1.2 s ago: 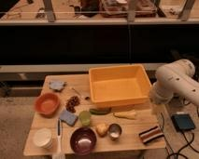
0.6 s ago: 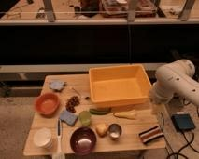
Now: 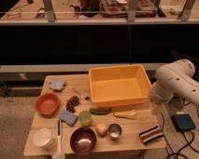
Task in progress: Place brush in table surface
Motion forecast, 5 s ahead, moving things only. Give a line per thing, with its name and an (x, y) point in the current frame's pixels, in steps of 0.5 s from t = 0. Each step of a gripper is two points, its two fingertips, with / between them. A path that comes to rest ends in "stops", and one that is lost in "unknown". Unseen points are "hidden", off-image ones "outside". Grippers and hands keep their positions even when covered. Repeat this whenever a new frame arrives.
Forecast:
robot's right gripper: (153, 113)/(148, 95) (153, 113)/(148, 95) (153, 113)/(148, 95) (148, 113)/(141, 94) (133, 116)/(123, 98) (133, 116)/(123, 98) (123, 117)/(110, 100) (101, 117)/(84, 103) (97, 117)/(79, 104) (81, 117)/(60, 110) (62, 121)/(41, 119)

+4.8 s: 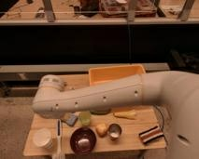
white dish brush: (59, 142) (59, 142) (59, 142) (59, 142) (59, 142) (58, 142) (54, 143) (54, 141) (62, 132) (70, 115) (75, 113)
blue sponge: (68, 118) (68, 118) (68, 118) (68, 118) (68, 118) (69, 118) (69, 118) (71, 119) (73, 119) (72, 119) (73, 118)
robot's right gripper: (67, 119)/(45, 115) (63, 121)/(43, 120) (65, 124)/(46, 124) (65, 128)/(46, 127) (64, 128)/(46, 127) (62, 127)/(48, 127) (56, 126)/(55, 126) (59, 125)/(58, 125) (66, 114)/(65, 114) (71, 99)/(70, 98) (76, 91)/(75, 90)

